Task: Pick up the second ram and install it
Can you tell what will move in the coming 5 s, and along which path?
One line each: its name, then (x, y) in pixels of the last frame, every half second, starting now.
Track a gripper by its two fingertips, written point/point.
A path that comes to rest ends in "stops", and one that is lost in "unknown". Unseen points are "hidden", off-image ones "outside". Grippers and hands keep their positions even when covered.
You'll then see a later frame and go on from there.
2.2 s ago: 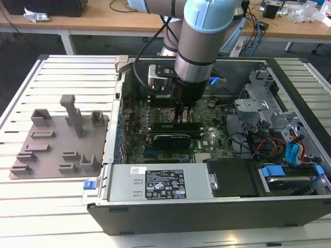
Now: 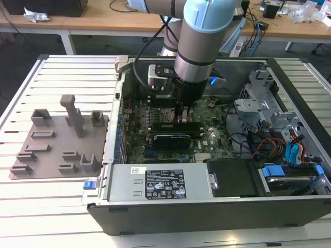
robot gripper: (176, 125)/(176, 122) (176, 126)/(176, 123) (176, 126)/(176, 123) (175, 126)/(175, 124) (175, 127)/(175, 124) (176, 126)/(176, 122) (177, 120)/(177, 116) (177, 120)/(177, 116) (181, 121)/(181, 118) (189, 123)/(189, 121) (197, 125)/(197, 123)

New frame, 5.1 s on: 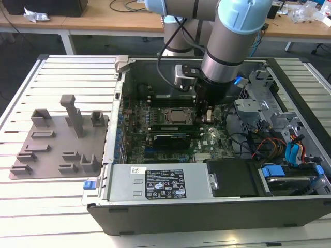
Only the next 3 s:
robot gripper: (198, 125)/(198, 123) (192, 125)/(192, 123) (182, 125)/(182, 123) (169, 126)/(169, 123) (169, 123)/(169, 121) (169, 120)/(169, 118) (170, 119)/(170, 117)

